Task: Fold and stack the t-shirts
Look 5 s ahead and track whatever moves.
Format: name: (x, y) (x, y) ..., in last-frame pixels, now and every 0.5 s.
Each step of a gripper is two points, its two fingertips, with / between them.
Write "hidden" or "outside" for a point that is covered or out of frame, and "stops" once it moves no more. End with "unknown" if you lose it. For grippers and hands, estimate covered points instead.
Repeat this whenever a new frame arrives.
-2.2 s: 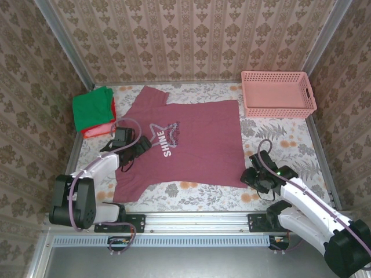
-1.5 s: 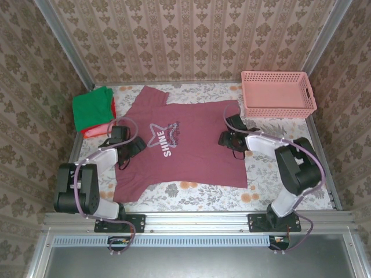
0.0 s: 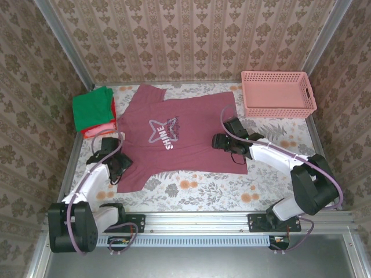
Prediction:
maroon t-shirt: (176, 136) (176, 136) (176, 136) (176, 136) (176, 136) (177, 136) (180, 137) (181, 134) (181, 129) (181, 126) (182, 125)
robot's left gripper: (117, 174)/(127, 164) (122, 175)/(128, 169) (125, 173)/(125, 173) (121, 177)/(126, 172) (125, 174)/(125, 174) (125, 173)/(125, 173) (124, 171)/(124, 171) (122, 166)/(122, 166) (123, 148)/(123, 148) (124, 136)/(124, 136) (126, 131)/(126, 131)
robot's right gripper: (216, 142)/(229, 144) (220, 143)/(233, 146) (228, 147)/(240, 151) (239, 155)/(251, 161) (243, 162)/(253, 167) (241, 169)/(247, 172) (247, 166)/(247, 166) (258, 169)/(258, 169) (253, 146)/(253, 146) (251, 132)/(251, 132) (249, 133)/(249, 134)

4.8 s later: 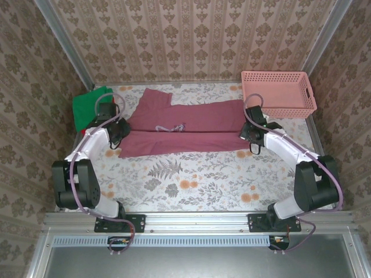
maroon t-shirt: (181, 125) (183, 125) (183, 126) (185, 131) (186, 138) (187, 147) (188, 149) (190, 158) stops
robot's left gripper: (125, 132)/(125, 132) (128, 128)/(128, 128) (125, 130)/(140, 119) (131, 146)/(147, 135) (130, 161)/(145, 150) (127, 162)/(143, 150) (134, 152)/(150, 142) (137, 163)/(154, 154) (134, 129)/(149, 126) (143, 126)/(150, 127) (145, 129)/(146, 129)
robot's right gripper: (250, 134)/(250, 134) (248, 131)/(248, 131) (240, 123)/(251, 128) (232, 137)/(241, 141) (236, 156)/(245, 161) (235, 155)/(245, 160) (229, 149)/(239, 153) (235, 160)/(245, 164) (230, 138)/(240, 143) (233, 143)/(243, 147) (240, 138)/(250, 143)

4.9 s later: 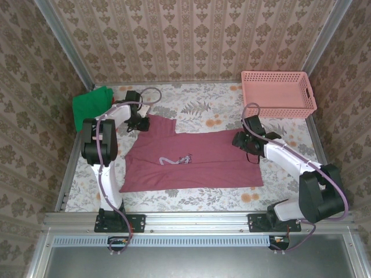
robot's left gripper: (144, 129)/(146, 129) (145, 129)/(145, 129) (145, 129)/(145, 129) (145, 129)/(145, 129) (145, 129)/(145, 129) (144, 128)/(148, 129) (144, 125)/(147, 125) (145, 126)/(145, 126) (142, 122)/(142, 122) (144, 132)/(144, 132) (141, 140)/(141, 140)
robot's right gripper: (237, 141)/(248, 145) (246, 129)/(253, 132) (246, 128)/(252, 132) (247, 125)/(254, 129) (247, 125)/(253, 128) (250, 126)/(251, 126) (251, 127)/(251, 127) (251, 127)/(251, 127) (254, 124)/(254, 124) (259, 130)/(259, 130) (264, 144)/(264, 144)

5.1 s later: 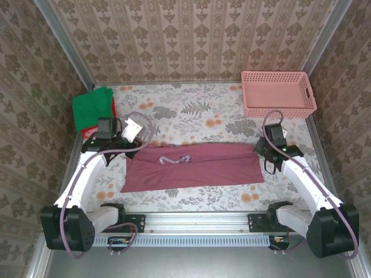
maroon t-shirt: (192, 166) (194, 171) (195, 171) (195, 171) (195, 171) (195, 171) (195, 165) (194, 158) (194, 153) (194, 150) (191, 144)
robot's left gripper: (141, 143)/(141, 143) (142, 156)/(142, 156) (142, 166)/(142, 166) (141, 172)/(141, 172) (136, 163)/(147, 179) (140, 147)/(159, 148) (143, 158)/(160, 151) (150, 125)/(166, 119) (147, 126)/(165, 121) (155, 123)/(168, 118) (170, 101)/(184, 99)
robot's right gripper: (265, 147)/(265, 147) (267, 158)/(268, 158) (266, 164)/(266, 164) (264, 168)/(264, 168) (254, 162)/(268, 169) (236, 159)/(251, 162) (229, 155)/(242, 159) (228, 158)/(240, 162) (226, 154)/(239, 158) (216, 161)/(227, 162) (188, 166)/(199, 166)

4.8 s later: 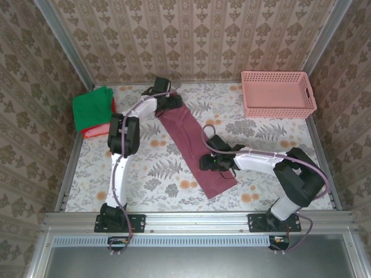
maroon t-shirt: (194, 145) (187, 144) (186, 144) (186, 144) (188, 142) (188, 141) (187, 141) (187, 141) (187, 139) (187, 135) (186, 131)
robot's left gripper: (165, 108)/(179, 105) (172, 101)/(187, 98) (161, 94)/(177, 90) (161, 112)/(170, 109) (173, 104)/(181, 102) (167, 107)/(183, 103) (141, 122)/(160, 121) (127, 135)/(147, 140) (128, 141)/(147, 150) (130, 147)/(147, 161) (133, 151)/(149, 166)
robot's right gripper: (203, 165)/(214, 166) (182, 163)/(195, 162) (199, 133)/(210, 134) (193, 133)/(204, 135) (197, 140)/(208, 141) (192, 161)/(202, 149) (190, 197)/(189, 182) (192, 197)/(190, 188) (190, 189)/(190, 189) (192, 178)/(192, 178) (190, 147)/(190, 147)

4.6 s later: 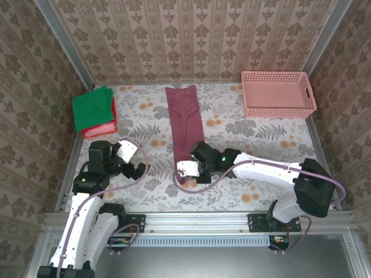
maroon t-shirt: (187, 134) (186, 130) (186, 126) (185, 123) (185, 122) (185, 122) (185, 122) (185, 122) (185, 122) (187, 126) (190, 134)
robot's left gripper: (131, 148)/(148, 162) (134, 151)/(149, 166) (135, 151)/(150, 166) (135, 150)/(150, 166) (136, 150)/(151, 166) (137, 150)/(151, 166) (138, 149)/(152, 166) (138, 150)/(152, 166) (138, 150)/(152, 166) (139, 143)/(157, 150) (153, 138)/(168, 133)
robot's right gripper: (192, 174)/(192, 174) (189, 143)/(189, 143) (185, 131)/(185, 131) (185, 126)/(185, 126) (184, 127)/(184, 127) (184, 130)/(186, 117) (187, 143)/(188, 129) (187, 156)/(187, 146) (189, 157)/(188, 150) (190, 156)/(190, 155) (195, 166)/(195, 166)

